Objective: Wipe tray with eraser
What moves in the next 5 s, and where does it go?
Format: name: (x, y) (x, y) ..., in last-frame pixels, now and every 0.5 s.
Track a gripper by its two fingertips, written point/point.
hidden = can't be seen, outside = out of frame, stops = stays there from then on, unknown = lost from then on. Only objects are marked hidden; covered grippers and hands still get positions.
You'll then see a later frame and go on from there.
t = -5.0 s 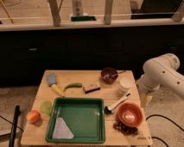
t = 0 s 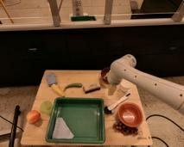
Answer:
robot's right gripper: (109, 95)/(107, 78) (106, 94)/(104, 77) (104, 94)/(102, 77) (103, 94)/(100, 77) (102, 94)/(99, 78) (100, 96)/(98, 80) (99, 97)/(96, 82) (99, 98)/(96, 83) stops

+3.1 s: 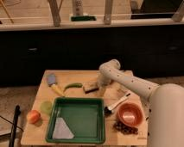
robot's right gripper: (99, 97)/(96, 82) (99, 98)/(96, 83) (99, 98)/(96, 84) (99, 99)/(96, 84) (100, 99)/(96, 84) (99, 96)/(95, 82) (98, 96)/(93, 82) (95, 96)/(90, 83) (92, 93)/(90, 87) (92, 90)/(91, 89) (94, 88)/(93, 87)

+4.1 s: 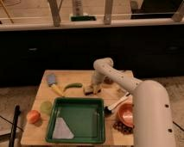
wooden eraser: (92, 90) (92, 89) (92, 87) (93, 86) (93, 84) (94, 82) (94, 83) (93, 88) (91, 92) (90, 97) (89, 102)
robot's right gripper: (92, 92)/(91, 88) (92, 90)/(91, 89) (94, 87)/(94, 86) (95, 85)/(94, 84) (96, 82)/(96, 81) (96, 82)/(95, 81) (96, 83)/(95, 82) (96, 86)/(95, 85) (94, 90)/(93, 89) (91, 97)/(90, 96) (89, 102)/(88, 101)

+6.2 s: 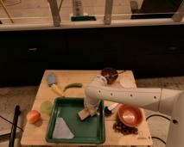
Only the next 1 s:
wooden eraser: (86, 113) (85, 116) (85, 118)
robot's right gripper: (87, 112)/(87, 111) (87, 115)/(86, 114) (87, 117)/(86, 116)

